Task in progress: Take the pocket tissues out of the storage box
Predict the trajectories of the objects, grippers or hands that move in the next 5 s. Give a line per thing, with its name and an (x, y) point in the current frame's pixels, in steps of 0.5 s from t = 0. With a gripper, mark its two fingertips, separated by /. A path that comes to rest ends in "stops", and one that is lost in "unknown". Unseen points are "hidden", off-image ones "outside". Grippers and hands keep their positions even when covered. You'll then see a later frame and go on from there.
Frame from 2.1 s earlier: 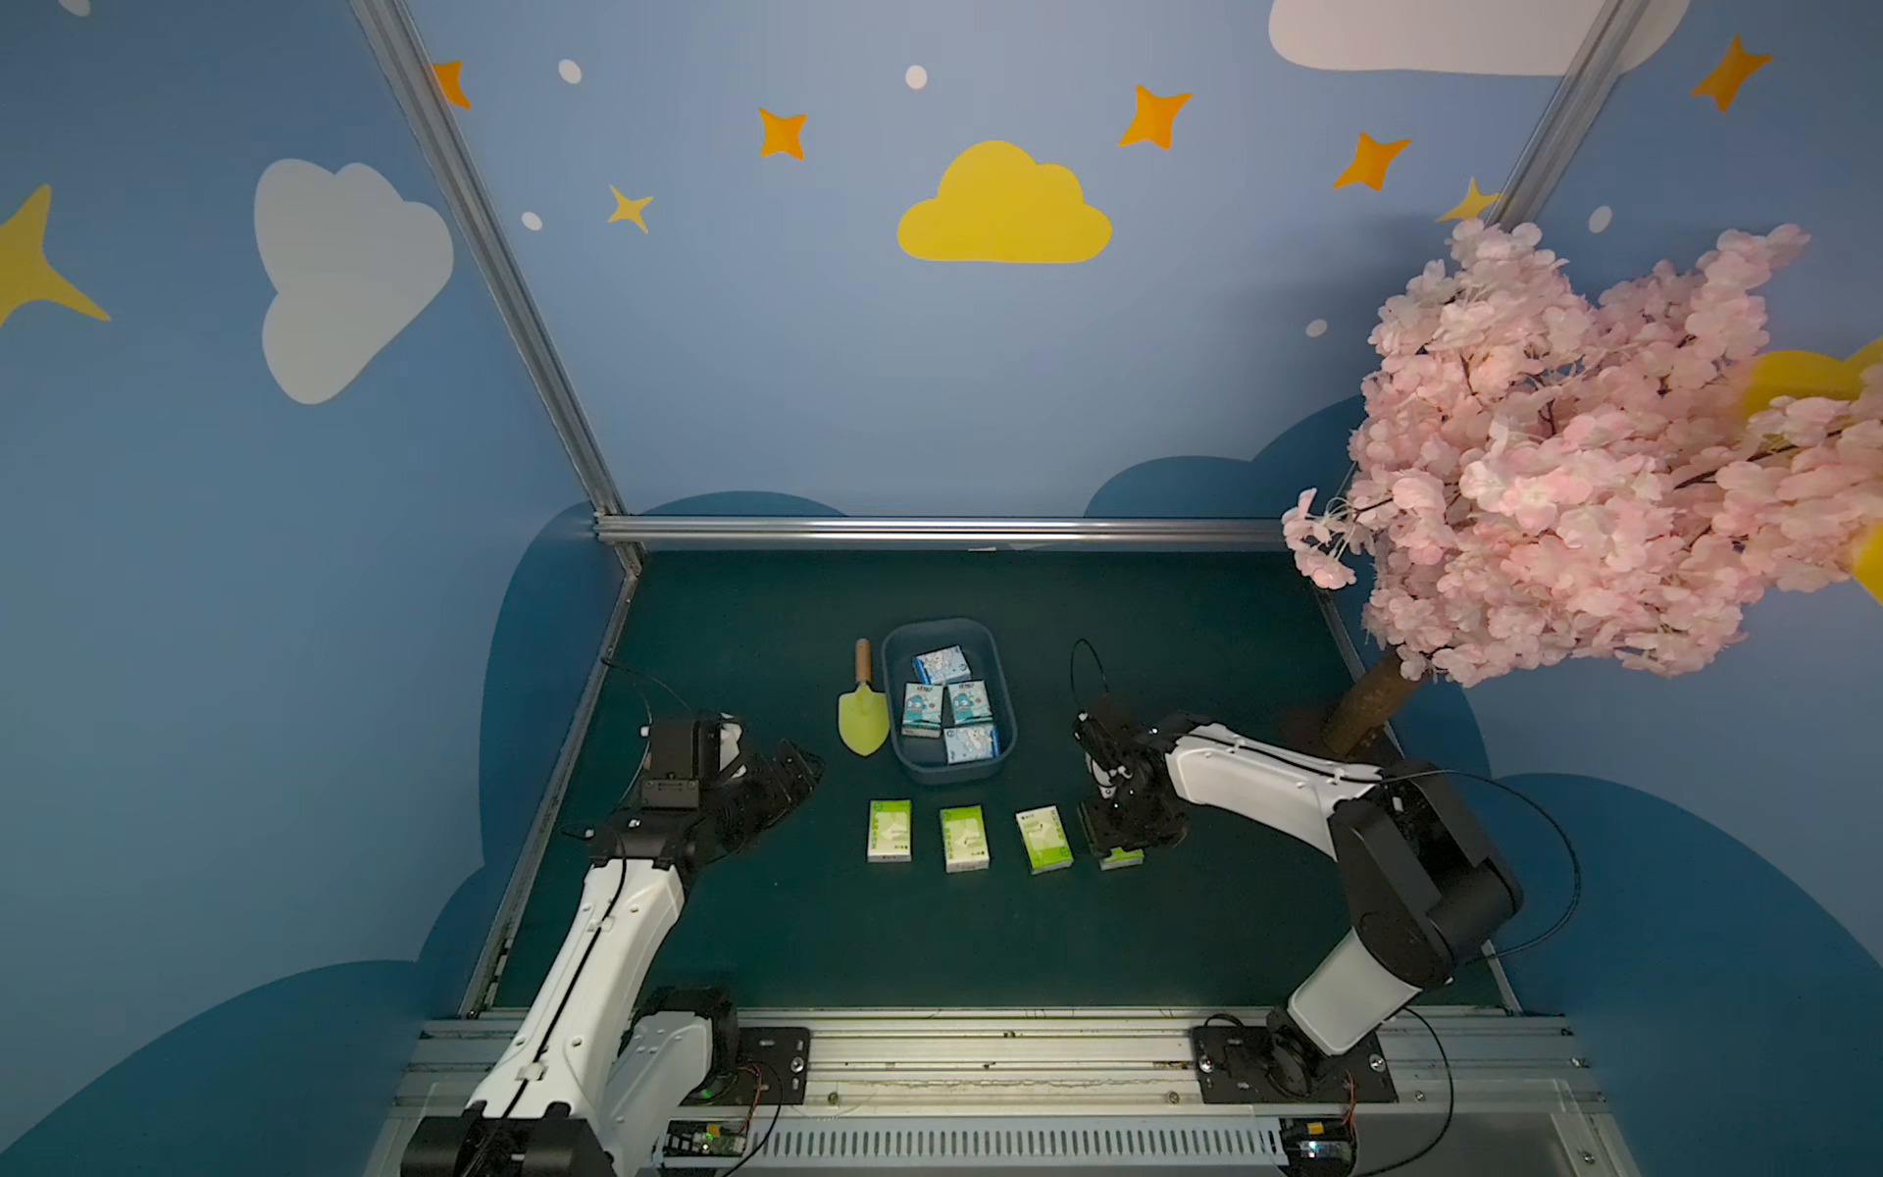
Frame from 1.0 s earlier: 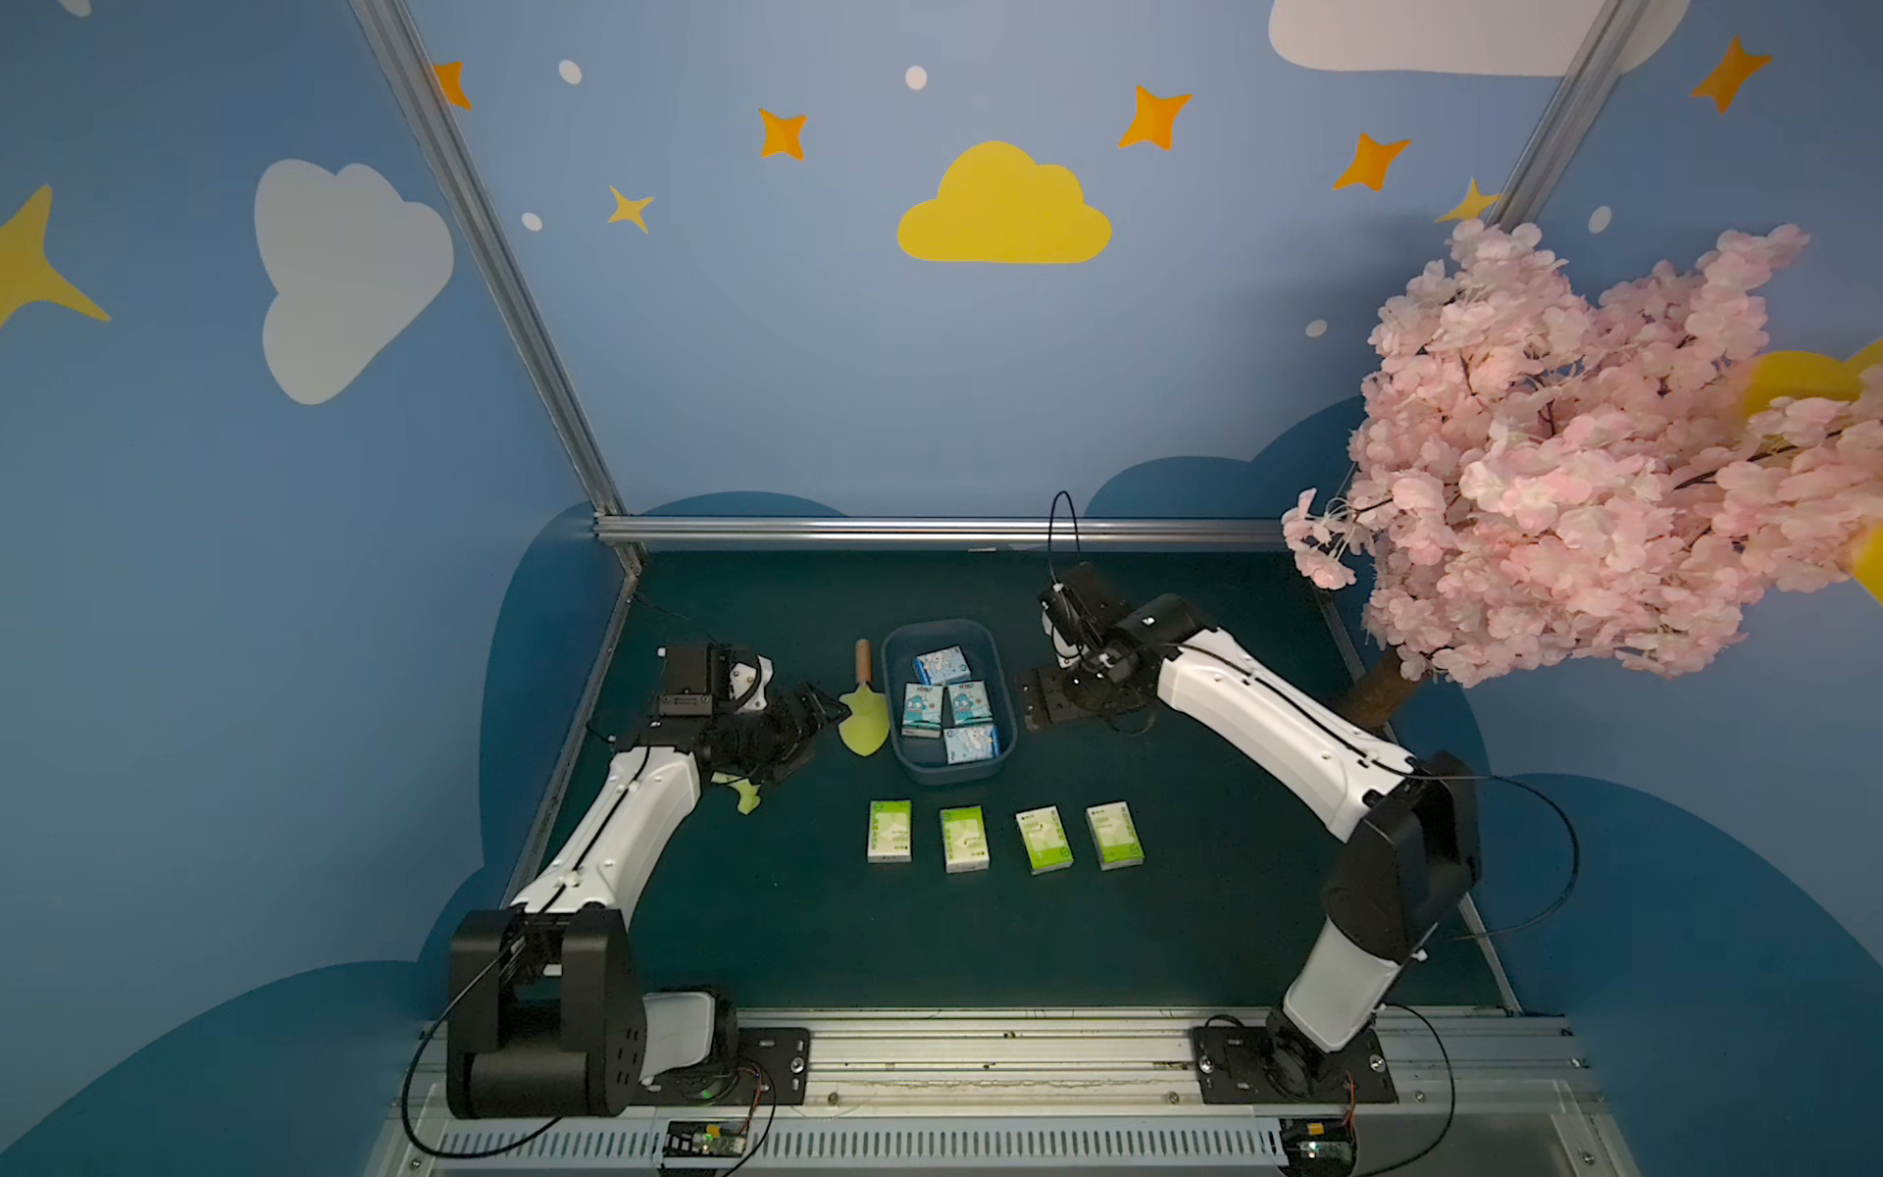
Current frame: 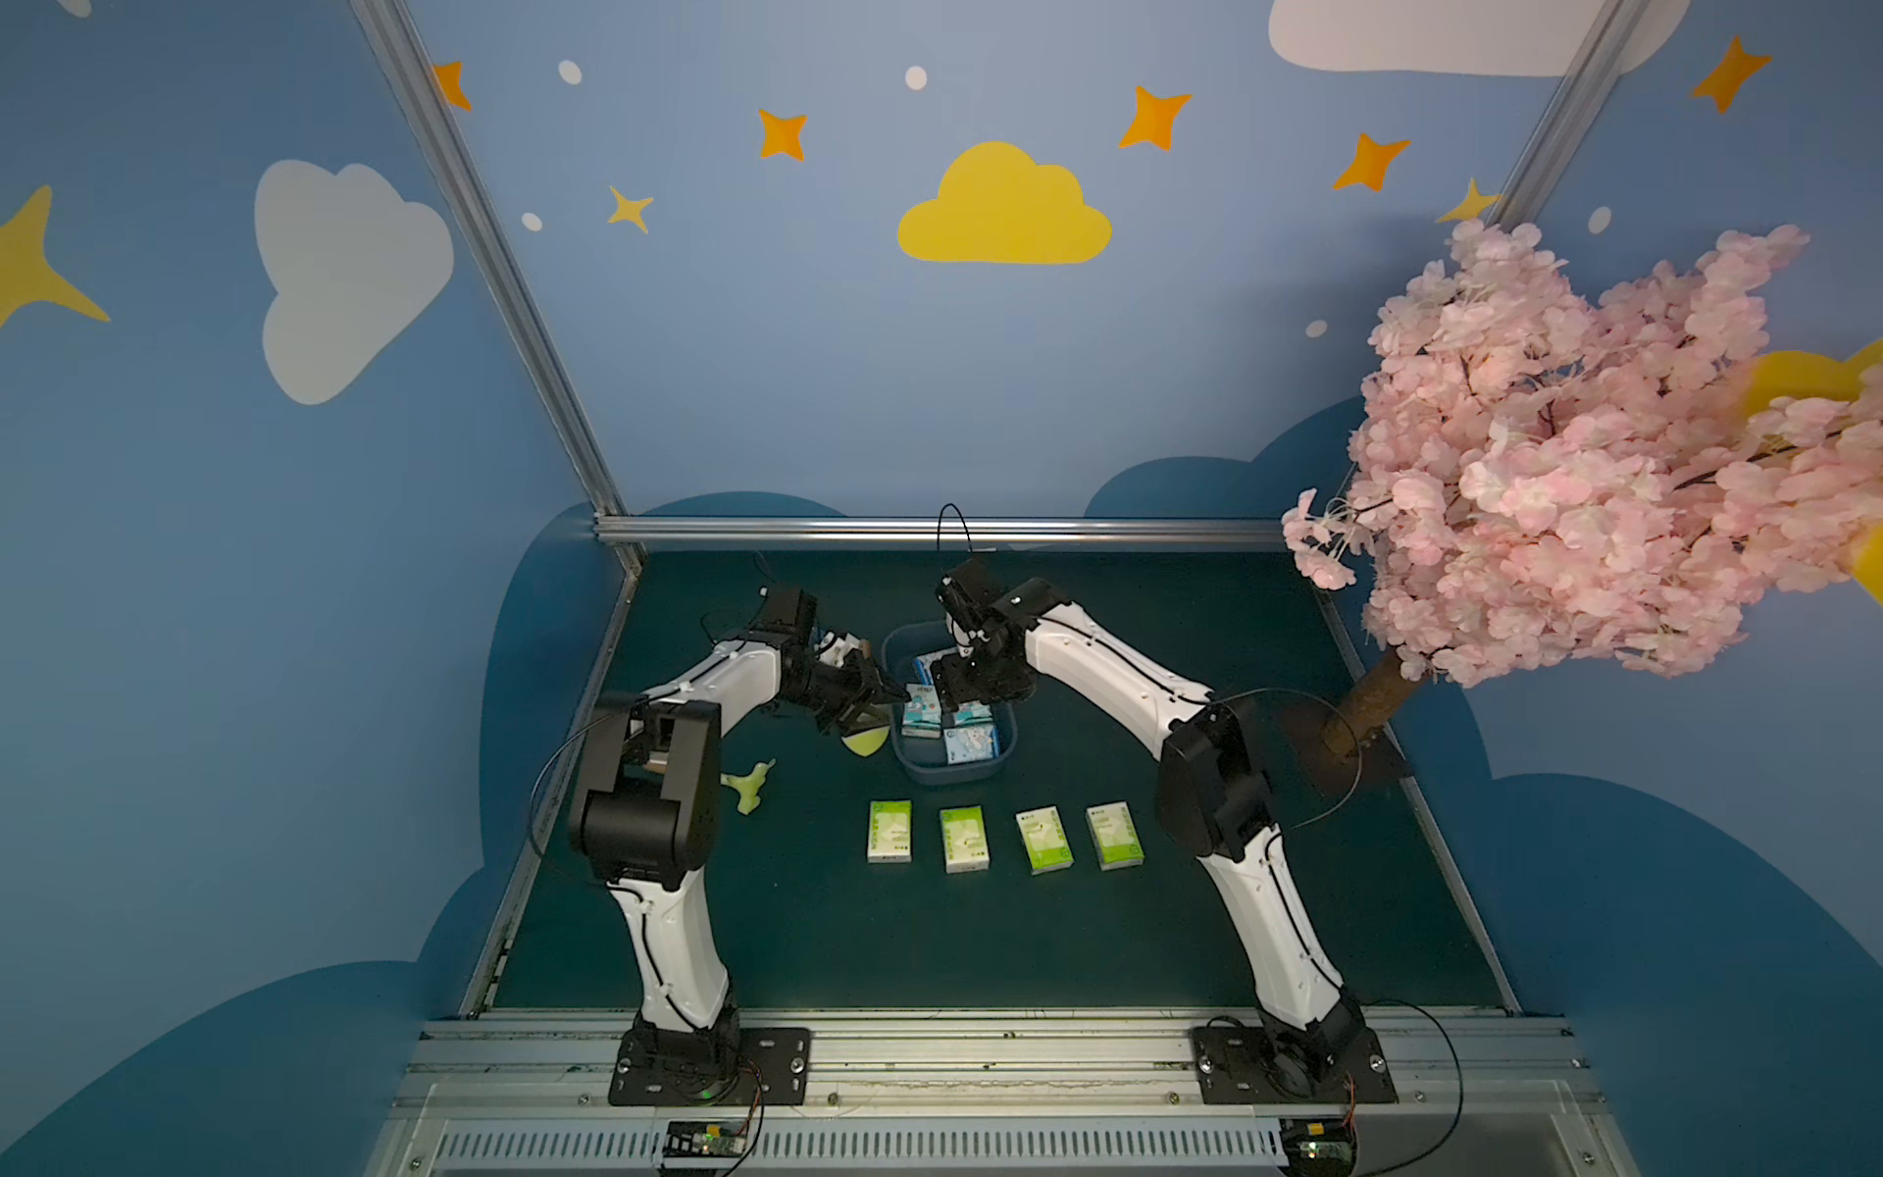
teal and white tissue pack: (968, 703) (970, 703) (971, 701) (970, 690) (968, 676) hidden hidden hidden hidden (900, 931) (896, 934)
left gripper: (889, 724)/(897, 697) (893, 726)/(905, 705) (897, 724)/(909, 709) (883, 716)/(894, 699) (866, 705)/(875, 685) (833, 739)/(833, 721) (801, 790)/(801, 767) (787, 801)/(789, 774) (777, 803)/(781, 770) stops
right gripper: (945, 709)/(989, 703) (947, 714)/(991, 706) (952, 713)/(992, 704) (951, 700)/(990, 691) (948, 686)/(989, 677) (933, 750)/(974, 736) (896, 883)/(942, 863) (882, 922)/(931, 900) (873, 938)/(925, 915) stops

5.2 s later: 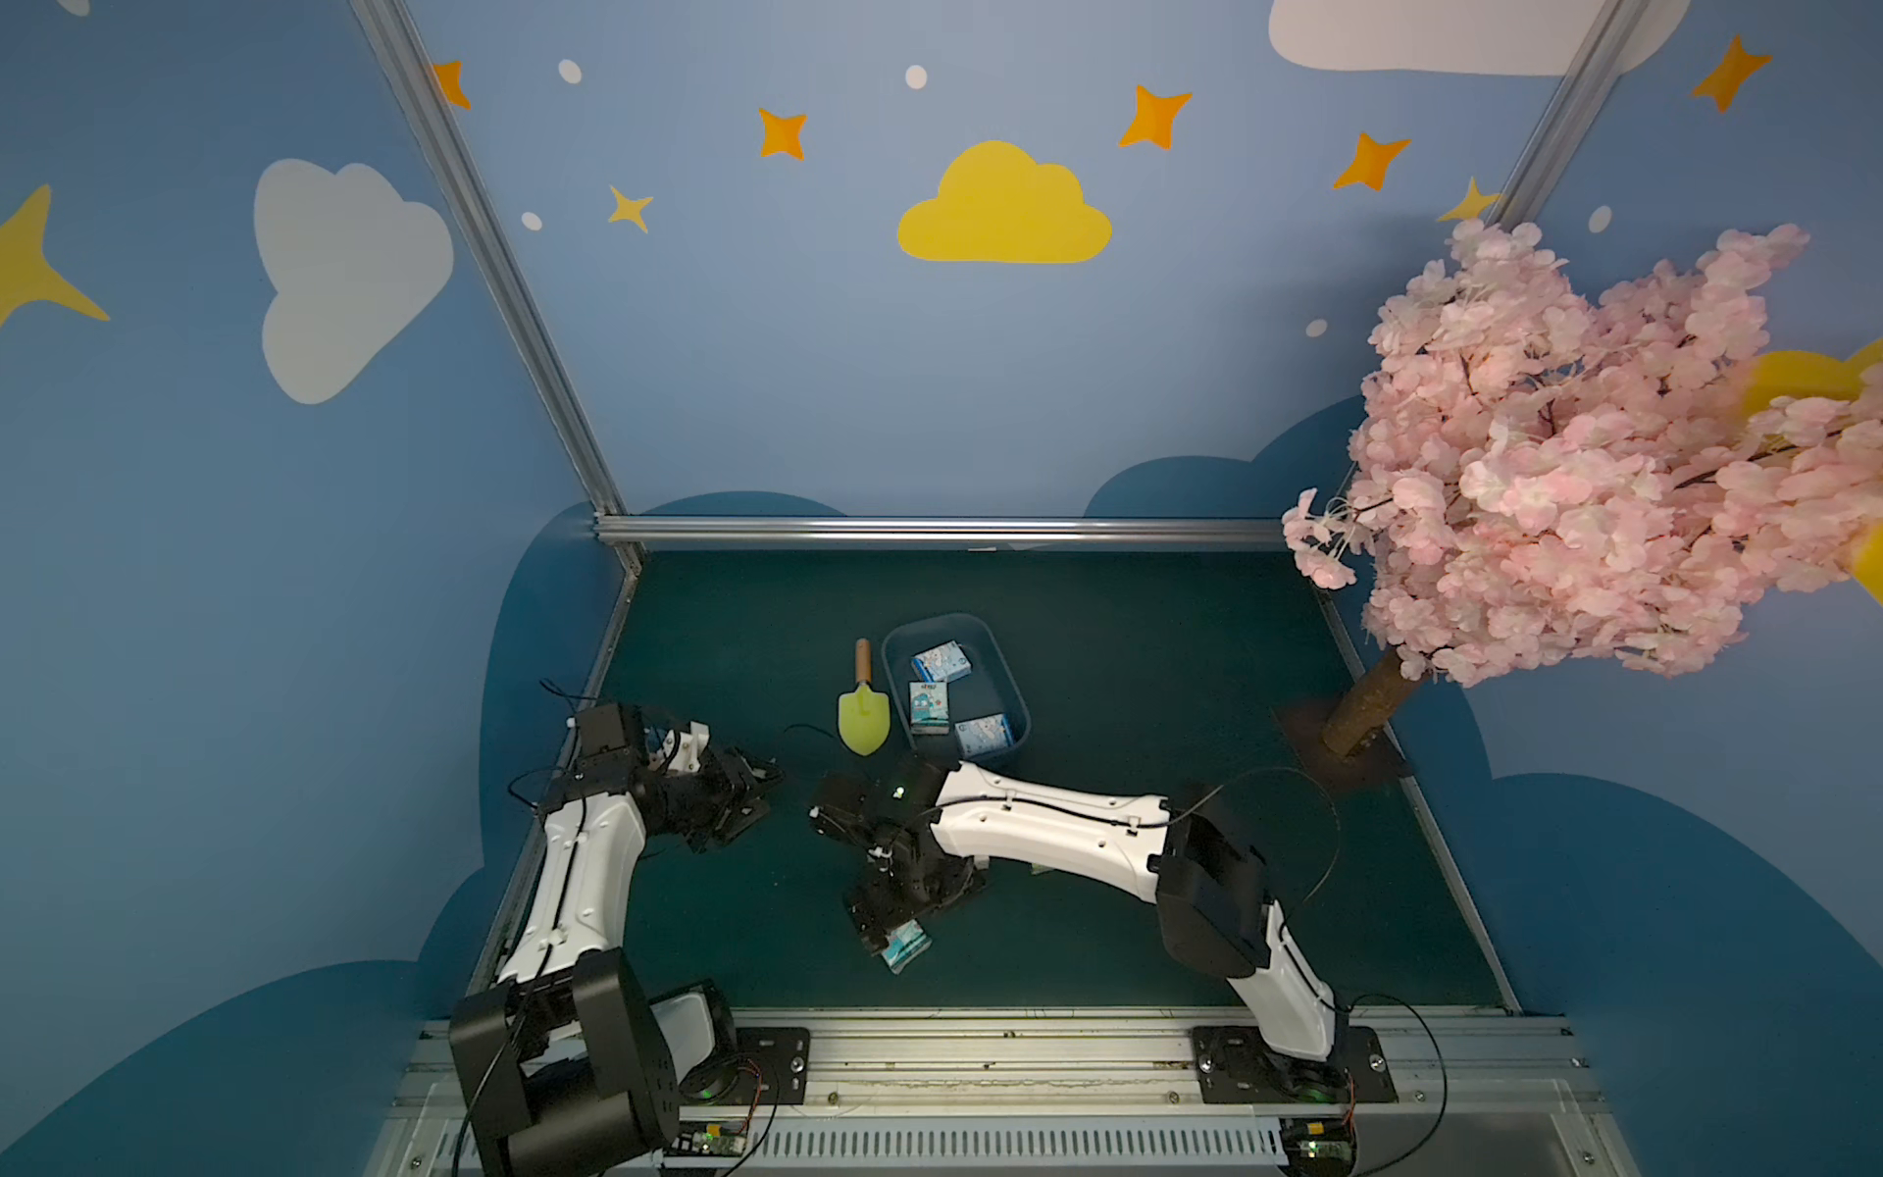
left gripper: (768, 803)/(777, 768) (768, 803)/(777, 768) (768, 803)/(777, 768) (774, 799)/(781, 764) (805, 781)/(816, 749) (852, 753)/(867, 723) (886, 724)/(894, 700) stops
right gripper: (865, 945)/(921, 915) (856, 961)/(917, 927) (854, 961)/(916, 930) (878, 896)/(936, 873) (917, 779)/(970, 766) (930, 717)/(979, 709) (924, 700)/(968, 694) (912, 706)/(956, 700) (912, 709)/(956, 700) (921, 709)/(964, 699) (932, 703)/(973, 692)

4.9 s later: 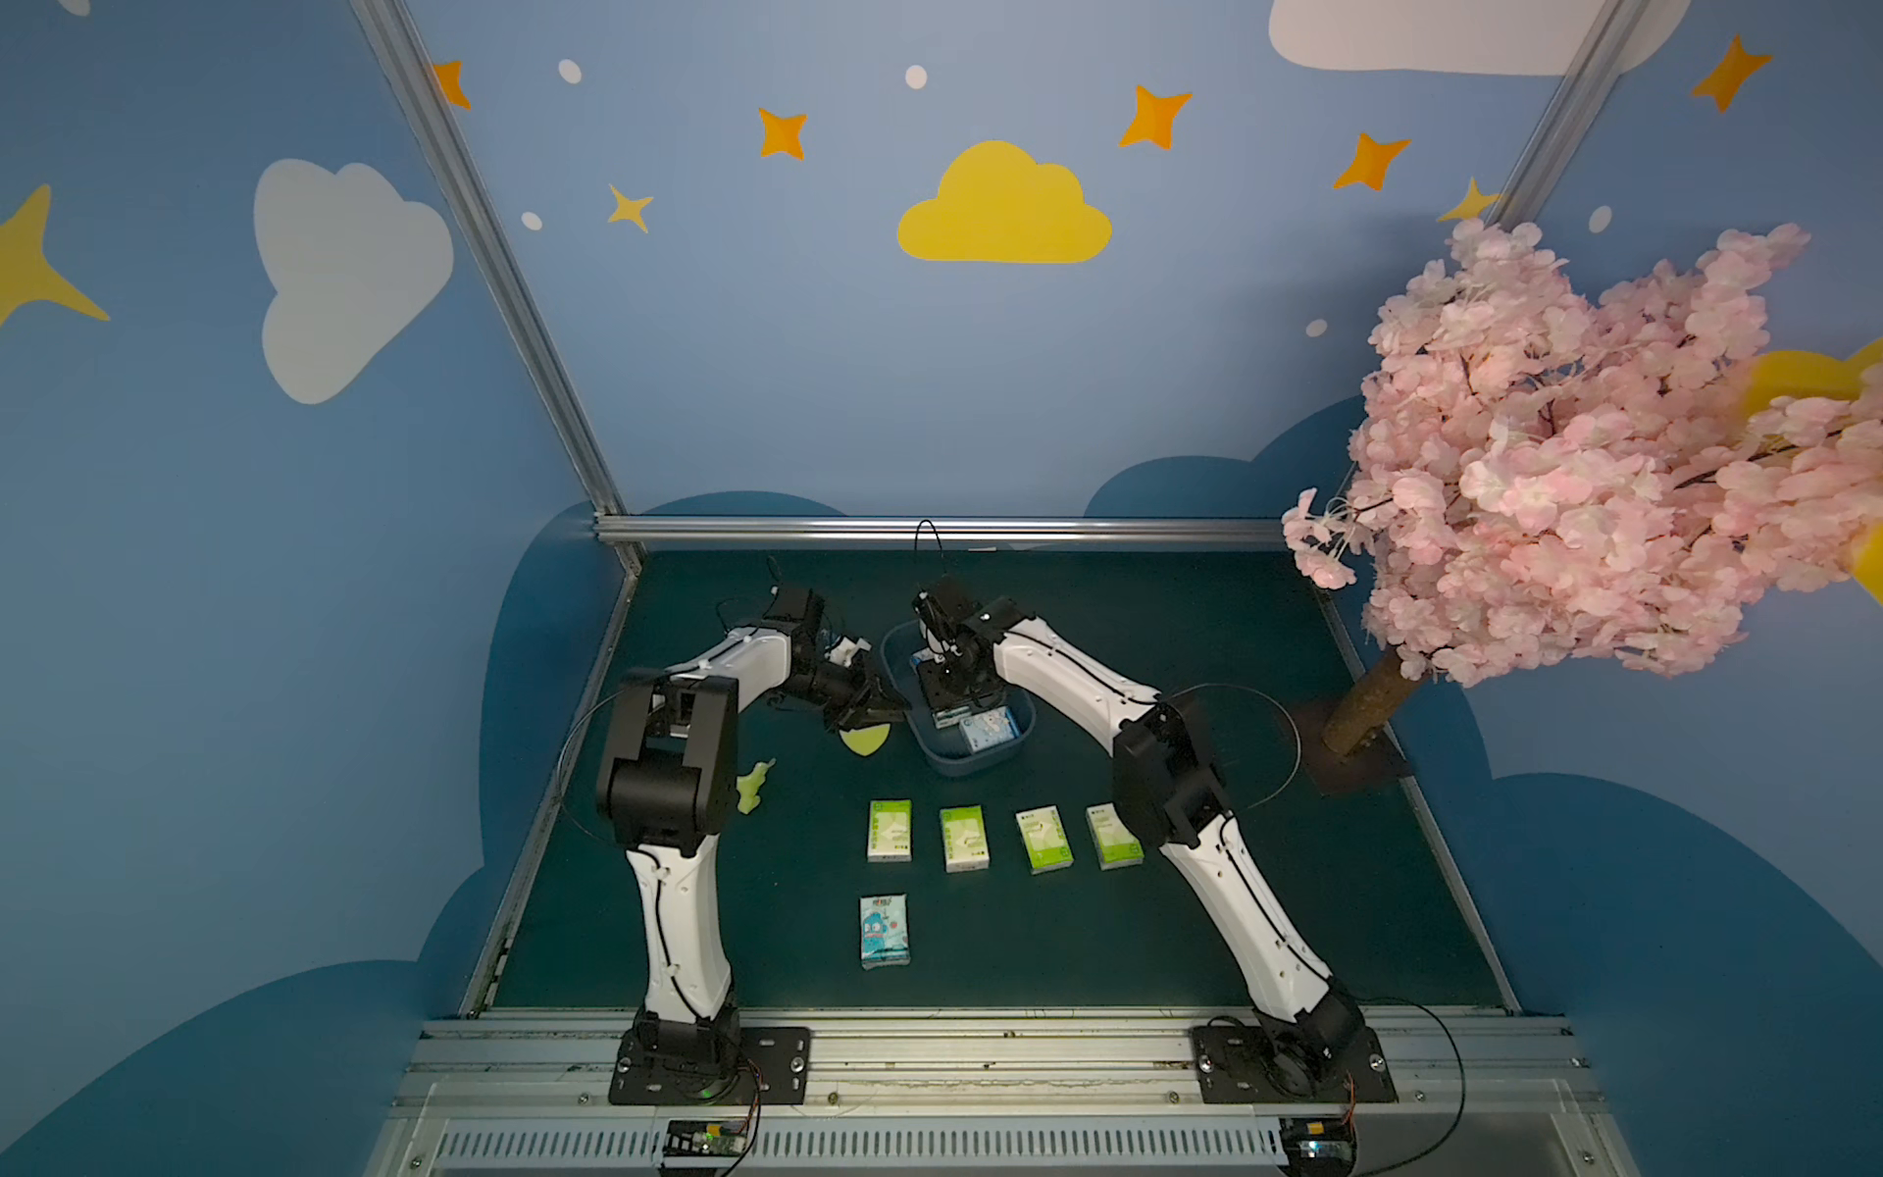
teal and white tissue pack: (947, 700) (959, 674) (980, 694) (983, 812) (991, 904) (979, 929) stops
left gripper: (897, 718)/(906, 703) (862, 724)/(880, 700) (847, 747)/(868, 724) (838, 774)/(864, 751) (832, 794)/(858, 771) (829, 794)/(856, 771) (827, 794)/(853, 771) (827, 794)/(853, 771) (830, 792)/(853, 768) (848, 751)/(872, 724) (873, 725)/(892, 691)
right gripper: (930, 709)/(971, 697) (938, 680)/(983, 671) (959, 706)/(1003, 694) (958, 818)/(1009, 805) (965, 906)/(1018, 894) (949, 926)/(1005, 915) (944, 921)/(1000, 912) (938, 918)/(1000, 909) (933, 895)/(1000, 883) (960, 783)/(1018, 773) (961, 716)/(1016, 706)

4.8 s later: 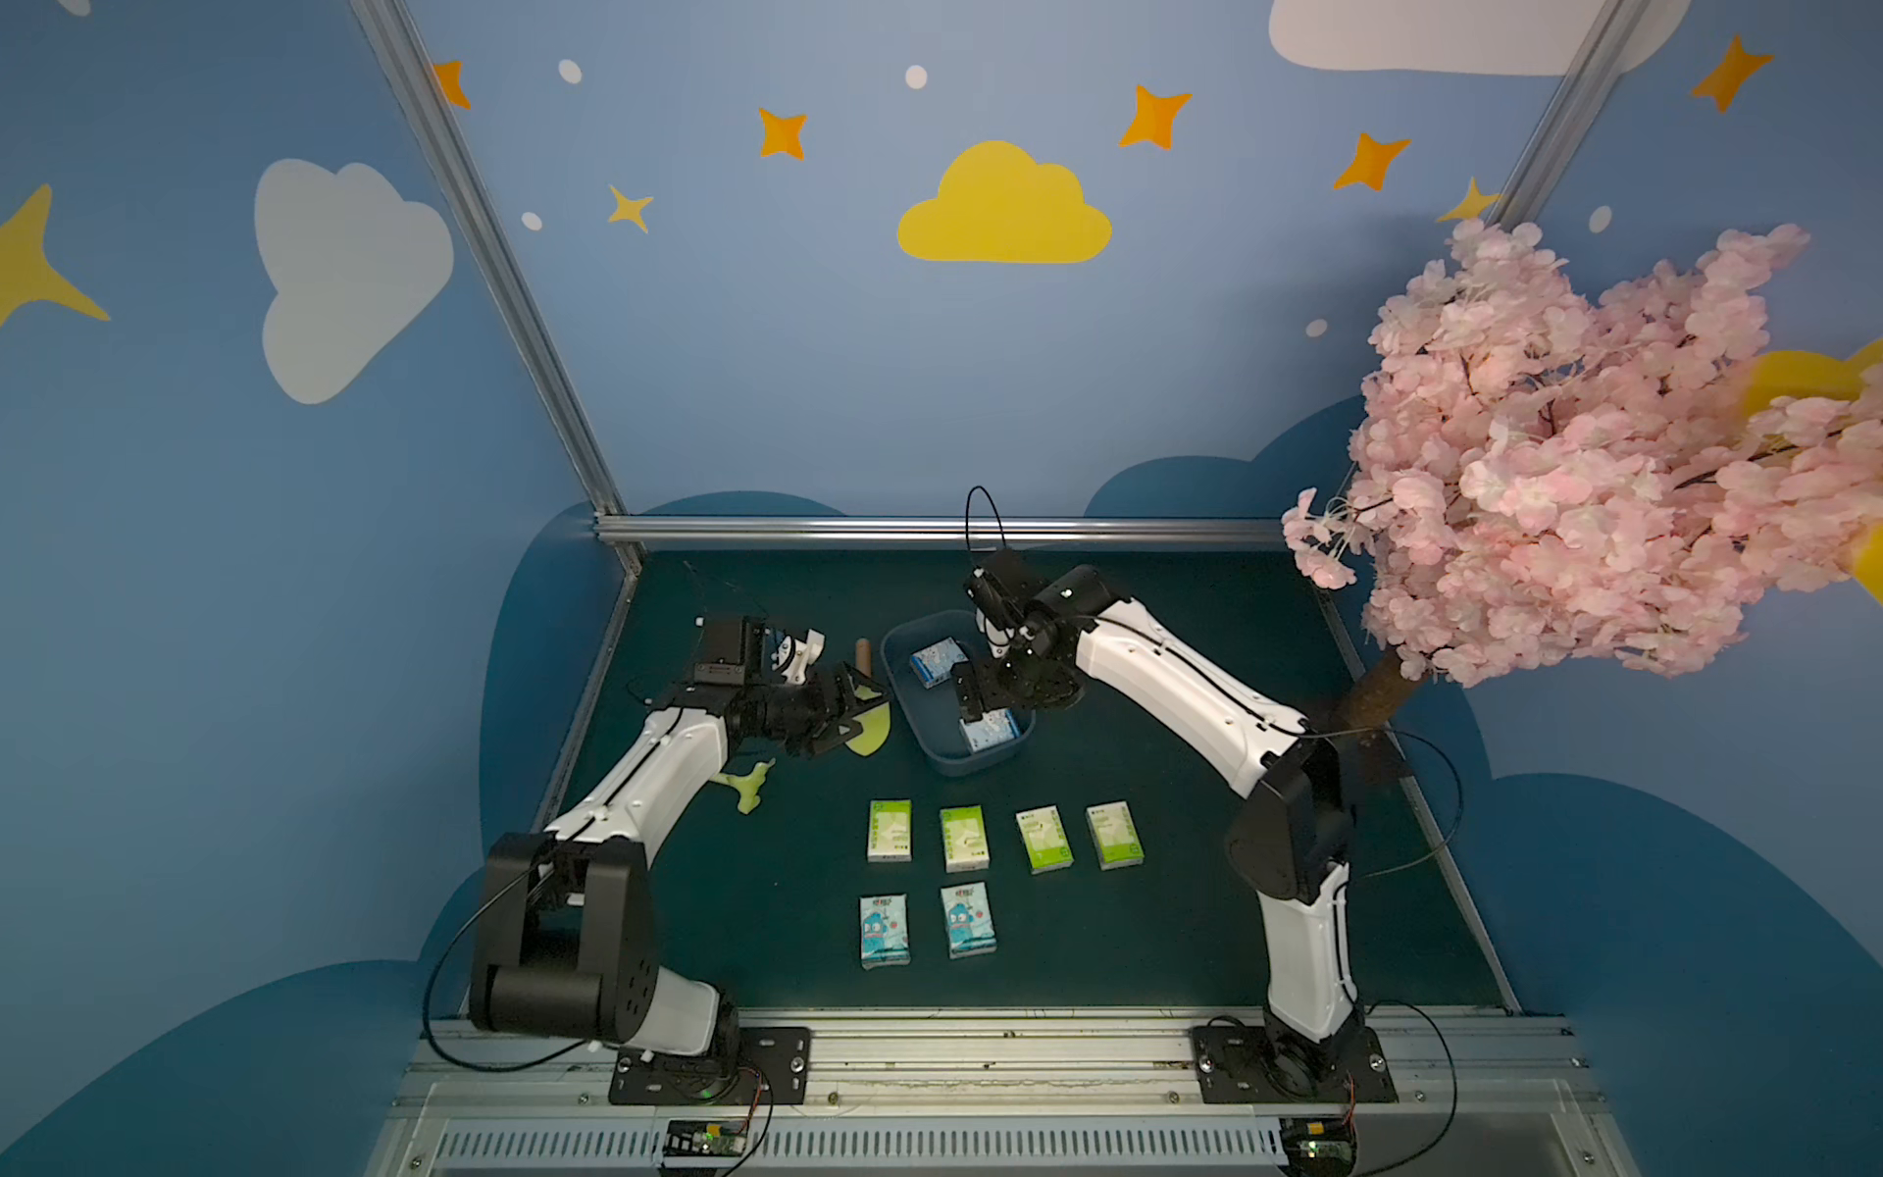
left gripper: (862, 730)/(883, 697) (889, 718)/(906, 683) (900, 718)/(914, 688) (910, 718)/(921, 691) (912, 718)/(924, 691) (912, 718)/(927, 694) (921, 724)/(933, 706) (924, 727)/(936, 712) stops

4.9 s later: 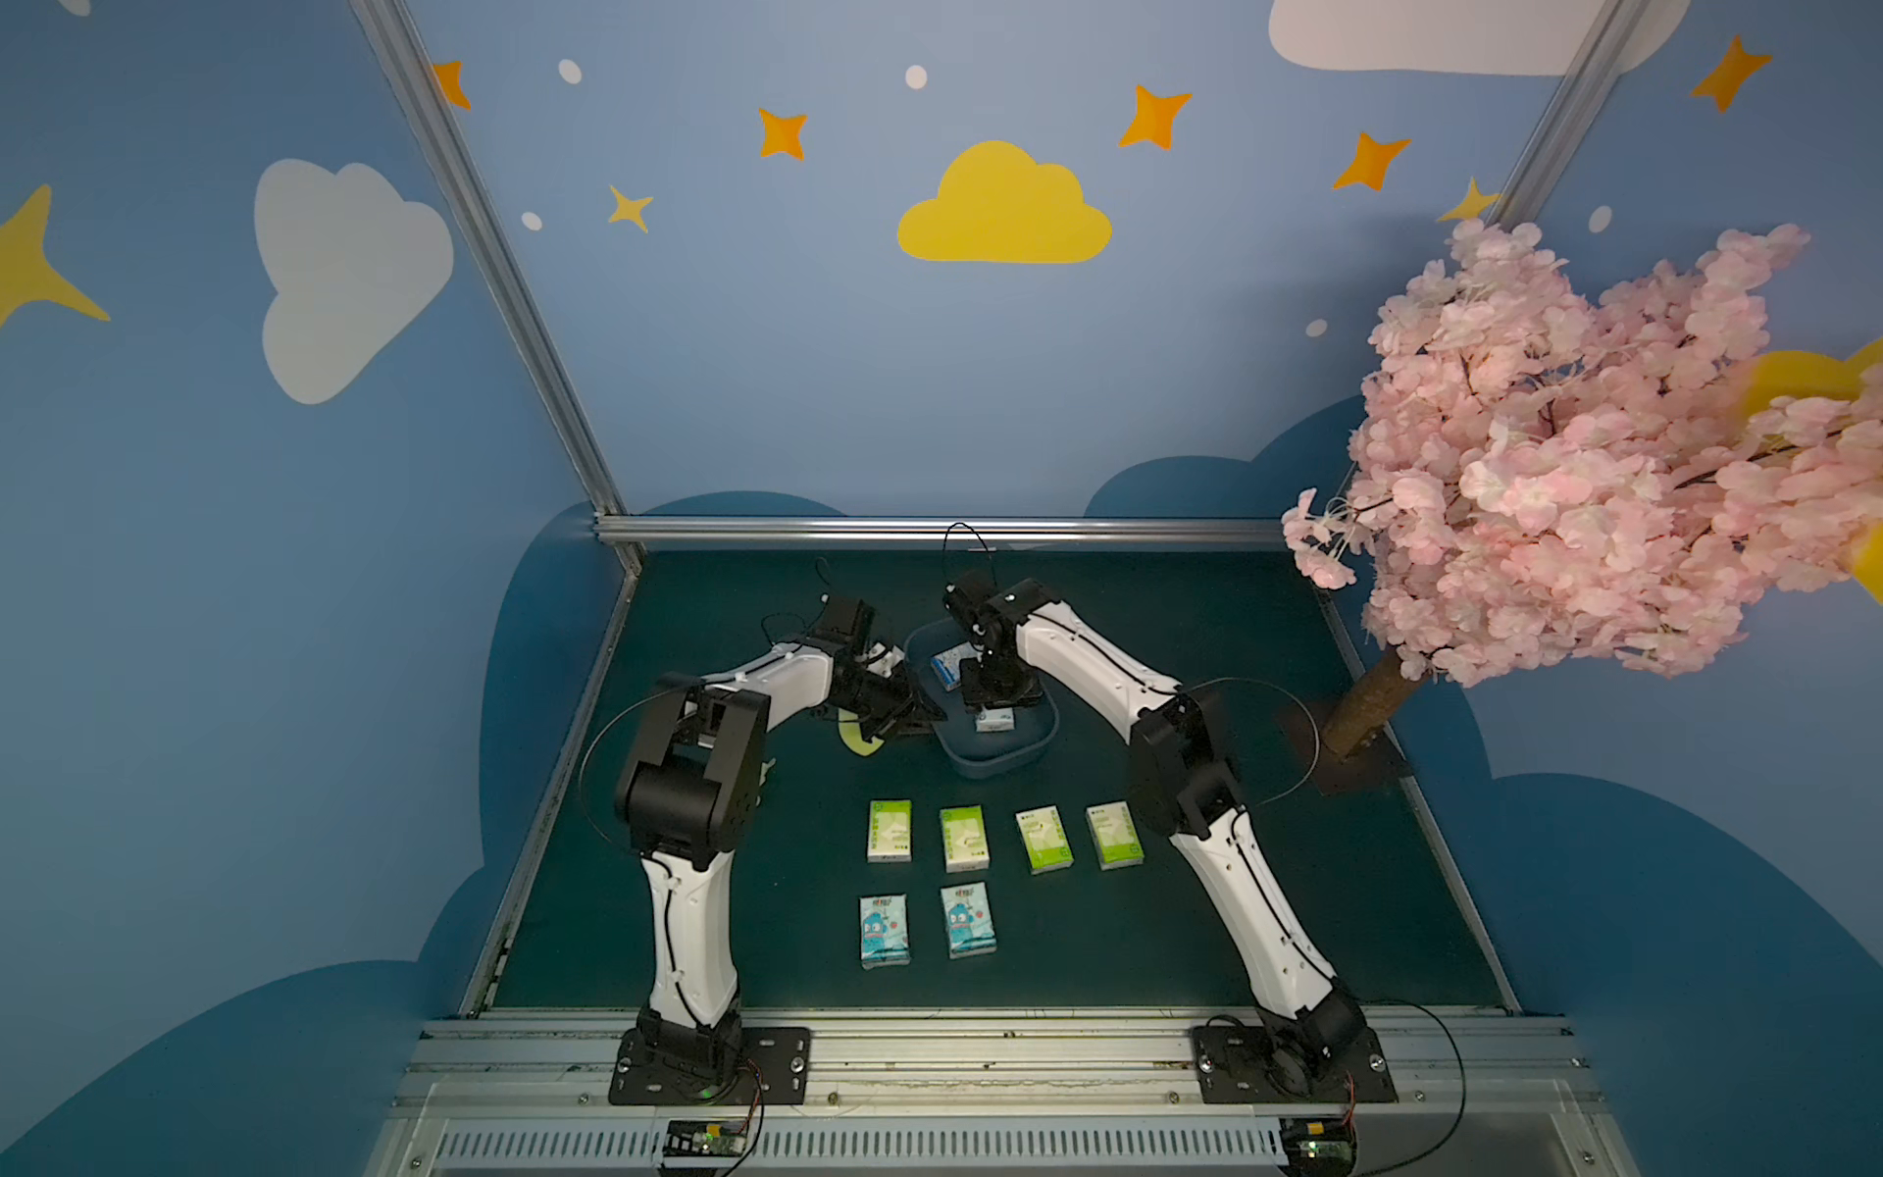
blue and white tissue pack: (994, 709) (1023, 760) (1051, 811) (1080, 862) (1071, 912) (1059, 920) stops
left gripper: (936, 733)/(945, 715) (904, 754)/(913, 737) (873, 776)/(882, 758) (842, 797)/(850, 780) (821, 815)/(827, 800) (821, 815)/(827, 800) (822, 815)/(828, 800) (826, 813)/(832, 798) (832, 771)/(845, 751) (859, 729)/(880, 697) (886, 714)/(914, 681)
right gripper: (971, 703)/(1018, 703) (998, 760)/(1047, 754) (1026, 817)/(1077, 805) (1053, 874)/(1106, 856) (1045, 921)/(1097, 906) (1031, 927)/(1086, 914) (1025, 927)/(1082, 917) (1022, 921)/(1088, 910) (1004, 827)/(1067, 815) (967, 705)/(1017, 710) (959, 647)/(1009, 681)

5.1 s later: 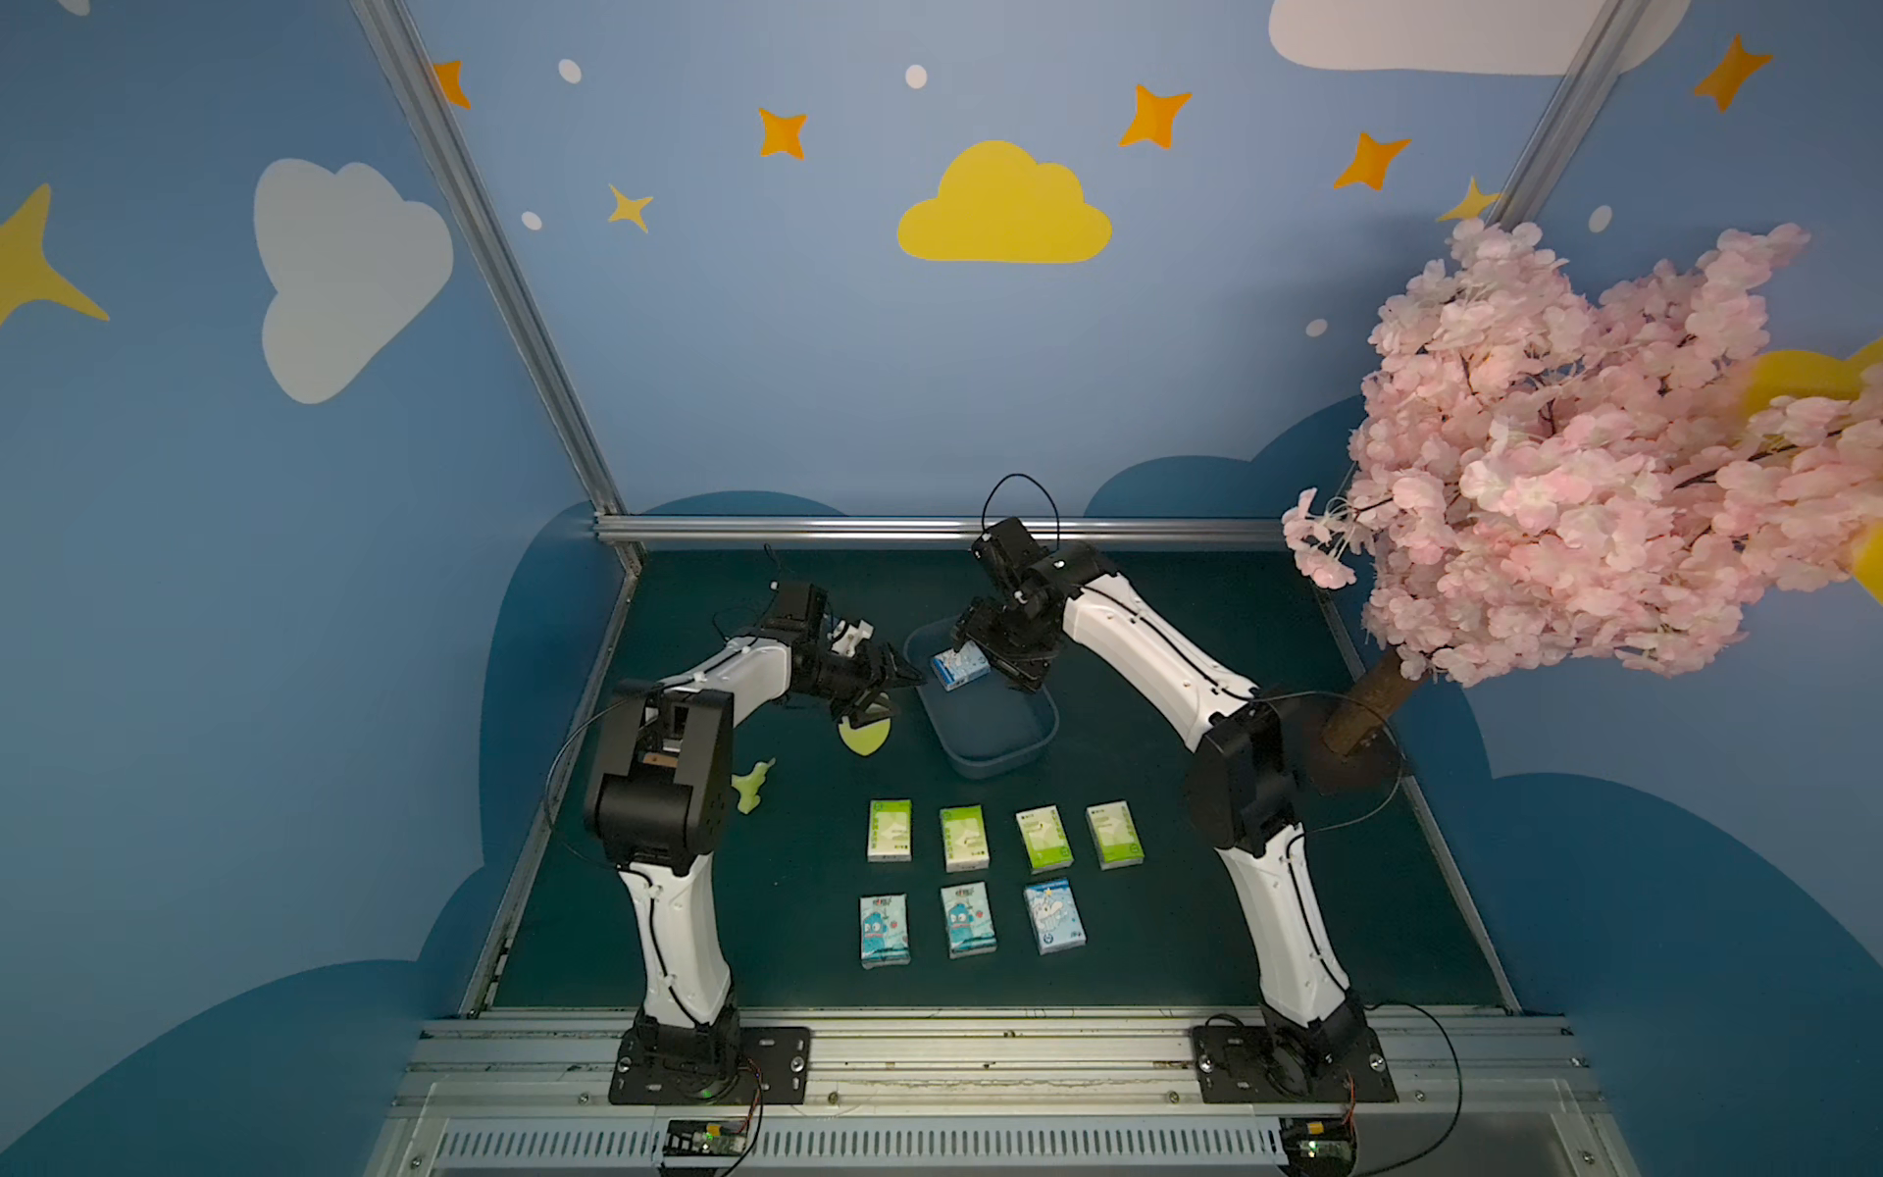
blue and white tissue pack: (959, 665) (959, 665) (961, 665) (972, 675) (985, 686) (993, 691) (997, 693) (1003, 692) (1042, 707) (1086, 740) (1145, 823)
left gripper: (891, 712)/(921, 680) (908, 705)/(927, 682) (922, 700)/(932, 685) (927, 702)/(936, 687) (930, 703)/(938, 689) (931, 705)/(940, 690) (934, 706)/(943, 691) (931, 711)/(943, 696) (900, 735)/(915, 715) (867, 765)/(882, 742) (830, 811)/(834, 788)
right gripper: (959, 639)/(1009, 680) (952, 642)/(1002, 682) (947, 644)/(997, 680) (956, 660)/(1001, 687) (965, 672)/(1010, 693) (966, 675)/(1021, 694) (971, 686)/(1024, 694) (979, 693)/(1026, 692) (1019, 712)/(1067, 707) (1065, 754)/(1105, 738) (1132, 856)/(1135, 812)

